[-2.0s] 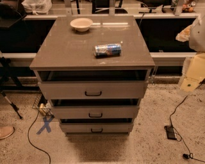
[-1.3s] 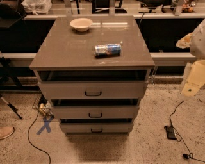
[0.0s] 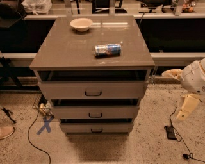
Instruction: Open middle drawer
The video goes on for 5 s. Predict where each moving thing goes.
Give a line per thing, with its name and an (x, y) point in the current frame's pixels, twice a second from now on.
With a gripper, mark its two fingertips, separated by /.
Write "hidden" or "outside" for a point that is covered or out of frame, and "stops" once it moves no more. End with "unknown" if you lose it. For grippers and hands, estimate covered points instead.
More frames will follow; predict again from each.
robot gripper: (162, 74)/(178, 120) (149, 86)/(165, 129) (136, 98)/(151, 138) (127, 105)/(142, 144) (128, 103)/(141, 142) (126, 107)/(134, 143) (125, 110)/(127, 143) (124, 109)/(126, 142) (122, 107)/(124, 139) (120, 104)/(123, 136) (117, 101)/(120, 132)

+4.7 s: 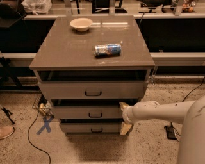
robot gripper: (120, 103)/(122, 135) (116, 101)/(119, 131) (115, 102)/(116, 126) (115, 106)/(115, 121) (116, 109)/(116, 117) (116, 110)/(116, 117) (116, 109)/(116, 118) (116, 108)/(117, 123) (117, 102)/(119, 132) (117, 103)/(119, 133) (117, 105)/(118, 129)

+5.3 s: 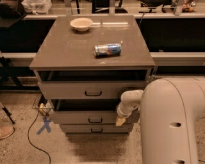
gray drawer with black handle: (95, 112) (95, 114) (95, 115) (95, 116) (95, 116) stops
robot gripper: (117, 108)/(117, 126) (117, 112)/(118, 125) (118, 117)/(118, 125) (118, 117)/(118, 127) (119, 118)/(119, 128) (119, 118)/(119, 129) (119, 118)/(119, 129) (121, 117)/(121, 136) (121, 114)/(122, 140) (121, 113)/(124, 143) (124, 118)/(126, 143)

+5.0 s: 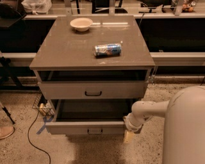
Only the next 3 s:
gray drawer with black handle: (95, 118) (95, 120) (94, 124) (94, 126) stops
robot gripper: (124, 118)/(126, 143) (124, 124)/(125, 139) (126, 132)/(127, 143) (127, 137)/(128, 148) (127, 137)/(128, 148) (127, 131)/(129, 151) (129, 122)/(131, 155)

